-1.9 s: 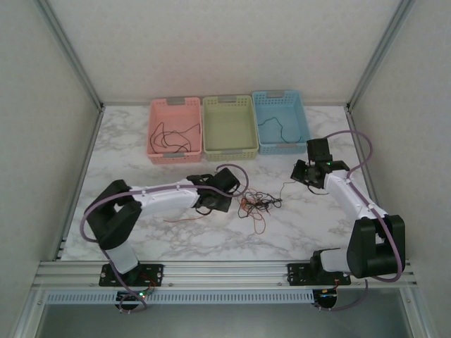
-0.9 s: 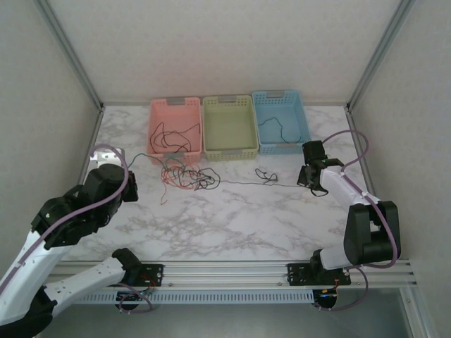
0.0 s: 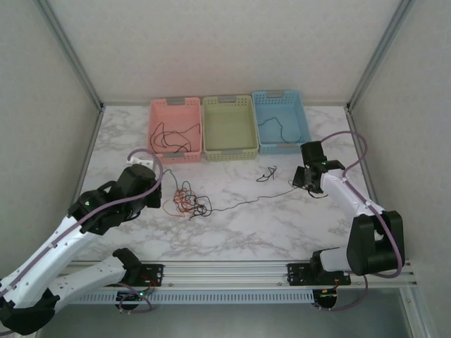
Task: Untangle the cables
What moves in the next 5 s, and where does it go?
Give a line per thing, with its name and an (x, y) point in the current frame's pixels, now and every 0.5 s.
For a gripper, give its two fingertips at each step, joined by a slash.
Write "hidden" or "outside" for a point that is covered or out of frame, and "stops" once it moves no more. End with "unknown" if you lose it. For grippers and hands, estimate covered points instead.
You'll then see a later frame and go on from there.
short black cable: (267, 175) (267, 175) (267, 175) (267, 175) (267, 175) (264, 166) (255, 151) (235, 145) (231, 144) stops
teal cable: (180, 188) (192, 190) (198, 192) (198, 192) (199, 192) (194, 197) (187, 202) stops
orange cable: (178, 205) (181, 203) (185, 201) stops
red cable: (185, 201) (193, 198) (199, 196) stops
robot's left gripper: (151, 183)/(152, 183) (171, 190)/(172, 190) (180, 195)/(181, 195) (182, 194)/(182, 194) (182, 194)/(183, 194) (176, 194)/(192, 195) (180, 181)/(200, 183) (218, 159)/(233, 161) (227, 154)/(240, 156) (228, 152)/(237, 154) (231, 151)/(232, 151)
robot's right gripper: (298, 180)/(308, 183) (280, 166)/(291, 169) (269, 163)/(279, 166) (269, 163)/(277, 165) (273, 165)/(274, 165) (274, 157)/(274, 157) (265, 146)/(265, 146) (242, 142)/(242, 143) stops

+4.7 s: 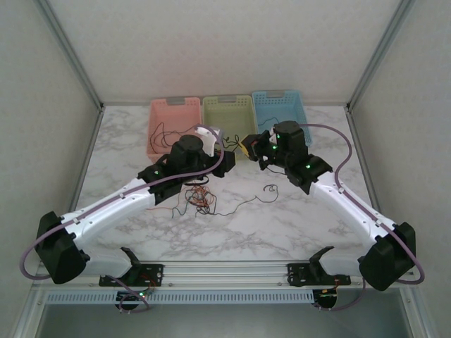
short black cable: (232, 144) (233, 150) (233, 156) (234, 162) (224, 142) (203, 132) (189, 129) stops
robot's left gripper: (231, 152)/(234, 152) (227, 154)/(228, 154) (206, 177)/(206, 177) (191, 182)/(192, 182) (154, 172)/(176, 172) (138, 179)/(161, 177) (140, 184)/(163, 181) (139, 186)/(163, 183) (139, 186)/(162, 183) (142, 187)/(165, 184) (157, 193)/(179, 191)
robot's right gripper: (239, 142)/(239, 142) (243, 142)/(243, 142) (275, 133)/(275, 133) (283, 135)/(283, 135) (263, 112)/(263, 113) (215, 94)/(215, 94) (207, 92)/(207, 92) (209, 80)/(209, 80) (196, 86)/(203, 91) (182, 99)/(194, 101) (207, 106)/(220, 106)

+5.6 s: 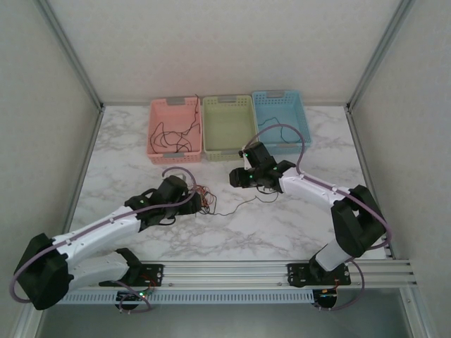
long thin black cable: (241, 201) (241, 201) (238, 196) (232, 198) (230, 198) (229, 198) (228, 198) (228, 198) (228, 188) (237, 177) (256, 173)
curly black cable: (201, 201) (200, 202) (196, 192) (190, 194) (188, 192) (186, 190) (185, 190) (185, 190) (188, 183) (194, 174) (180, 173)
teal cable: (186, 203) (187, 197) (185, 182) (182, 183) (180, 179) (177, 176) (177, 175) (177, 175) (169, 174) (160, 172) (146, 172)
orange cable: (187, 199) (187, 199) (186, 193) (183, 195) (181, 192) (180, 189) (180, 189) (180, 189) (177, 185) (179, 182) (161, 181)
red cable: (202, 197) (198, 198) (194, 191) (189, 194) (186, 191) (184, 189) (183, 189) (183, 189) (182, 184) (177, 178) (166, 176)
robot's left gripper: (178, 200)/(196, 198) (187, 199)/(188, 199) (182, 186)/(182, 186) (180, 187)/(181, 187) (178, 188)/(178, 188) (170, 179)/(171, 179) (170, 180)/(170, 180) (170, 180)/(170, 180) (165, 180)/(165, 180) (146, 181)/(147, 181) (130, 180)/(131, 179)
robot's right gripper: (230, 178)/(239, 178) (227, 178)/(236, 178) (220, 185)/(229, 182) (209, 194)/(218, 190) (208, 199)/(216, 193) (210, 205)/(217, 196) (210, 206)/(213, 200) (209, 208)/(214, 200) (212, 200)/(212, 200) (238, 162)/(238, 162) (271, 149)/(272, 149)

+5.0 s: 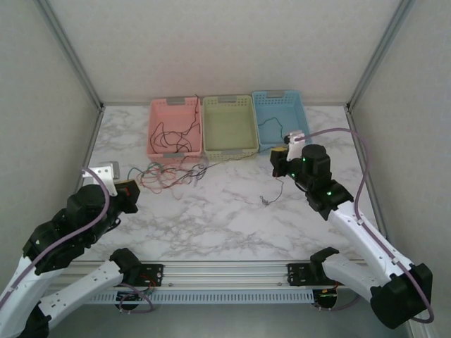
long thin black cable: (254, 173) (293, 187) (256, 169) (218, 151) (181, 134) (180, 133) (185, 139) stops
curly black cable: (183, 173) (129, 185) (142, 189) (155, 192) (168, 196) (163, 199) (172, 199) (174, 197) (176, 198) (180, 196) (180, 197)
teal cable: (148, 172) (121, 175) (133, 178) (144, 180) (156, 182) (156, 184) (161, 184) (161, 182) (163, 181) (169, 177) (170, 178)
orange cable: (164, 180) (123, 185) (136, 187) (148, 189) (161, 191) (160, 193) (166, 192) (166, 191) (168, 191) (173, 188) (174, 189)
red cable: (169, 175) (130, 184) (141, 187) (152, 189) (163, 192) (162, 194) (168, 194) (168, 192) (170, 192) (176, 189) (177, 191)
robot's left gripper: (131, 180)/(131, 179) (114, 180)/(115, 180) (136, 182)/(136, 182) (147, 186)/(147, 186) (148, 186)/(149, 186) (151, 186)/(152, 186) (155, 186)/(156, 185) (154, 185)/(155, 185) (156, 184)/(157, 184) (161, 180)/(162, 180) (163, 181)/(164, 181)
robot's right gripper: (271, 149)/(271, 149) (293, 163)/(294, 163) (269, 117)/(269, 117) (211, 62)/(211, 62) (171, 98)/(179, 99) (171, 101)/(188, 100) (182, 116)/(194, 115) (185, 127)/(197, 124) (204, 139)/(211, 133) (204, 197)/(209, 184) (194, 194)/(196, 186)

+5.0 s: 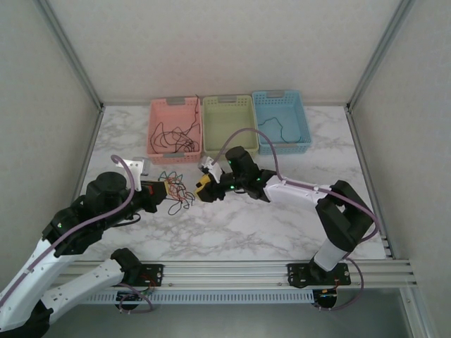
curly black cable: (180, 197) (178, 198) (179, 198) (180, 199) (182, 195) (185, 191) (224, 174) (246, 164) (264, 161) (271, 156) (276, 156)
teal cable: (170, 178) (170, 179) (171, 179) (171, 180) (169, 178) (166, 176) (162, 177) (143, 172) (129, 170) (142, 166) (166, 159)
orange cable: (174, 189) (173, 189) (174, 189) (175, 190) (174, 188) (174, 185) (200, 183) (205, 174) (205, 169) (223, 172) (238, 176)
red cable: (177, 191) (176, 192) (177, 192) (178, 192) (178, 189) (178, 187) (211, 177) (236, 167) (257, 164) (264, 166) (269, 171)
robot's left gripper: (163, 181)/(164, 181) (164, 181)/(164, 181) (164, 182)/(164, 182) (164, 182)/(165, 182) (164, 182)/(165, 182) (155, 181)/(156, 181) (126, 184)/(127, 184) (99, 182)/(100, 182) (103, 179)/(104, 179) (112, 175)/(112, 175) (135, 171)/(136, 171)
robot's right gripper: (193, 194)/(196, 186) (190, 197)/(193, 188) (191, 198)/(194, 188) (191, 198)/(194, 190) (191, 198)/(192, 195) (198, 191)/(198, 190) (252, 163)/(253, 163) (282, 167)/(282, 167) (294, 172)/(294, 172) (303, 168)/(304, 168) (314, 159)/(315, 159)

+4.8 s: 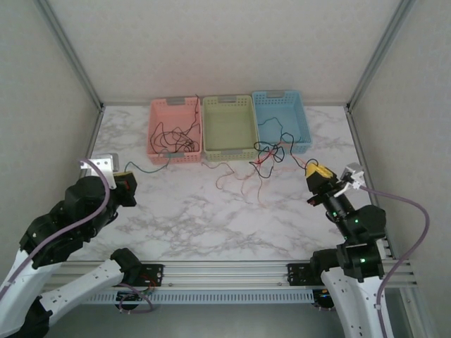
curly black cable: (276, 153) (278, 161) (281, 170) (284, 180) (281, 175) (278, 171) (276, 172) (275, 175) (272, 174) (276, 174) (281, 174)
teal cable: (150, 164) (194, 150) (241, 135) (288, 120) (290, 122) stops
orange cable: (233, 174) (245, 179) (258, 184) (271, 189) (270, 187) (269, 184) (268, 185) (267, 186) (255, 185) (209, 185) (163, 185)
red cable: (268, 168) (269, 176) (270, 185) (271, 194) (270, 194) (269, 193) (270, 194) (271, 194) (270, 195) (266, 199) (262, 202)
robot's left gripper: (127, 172)/(128, 172) (159, 164)/(159, 163) (239, 101)/(240, 101) (260, 113)/(276, 108) (241, 101)/(258, 101) (239, 170)/(252, 174) (256, 166)/(267, 170) (261, 172)/(262, 173) (250, 172)/(250, 172) (153, 157)/(153, 157) (135, 165)/(135, 165)
robot's right gripper: (309, 164)/(310, 164) (307, 163)/(308, 163) (302, 188)/(302, 188) (301, 190)/(301, 190) (300, 187)/(300, 187) (295, 175)/(295, 175) (293, 178)/(293, 178) (292, 179)/(293, 179) (292, 179)/(293, 179) (306, 184)/(306, 184) (306, 183)/(306, 183)

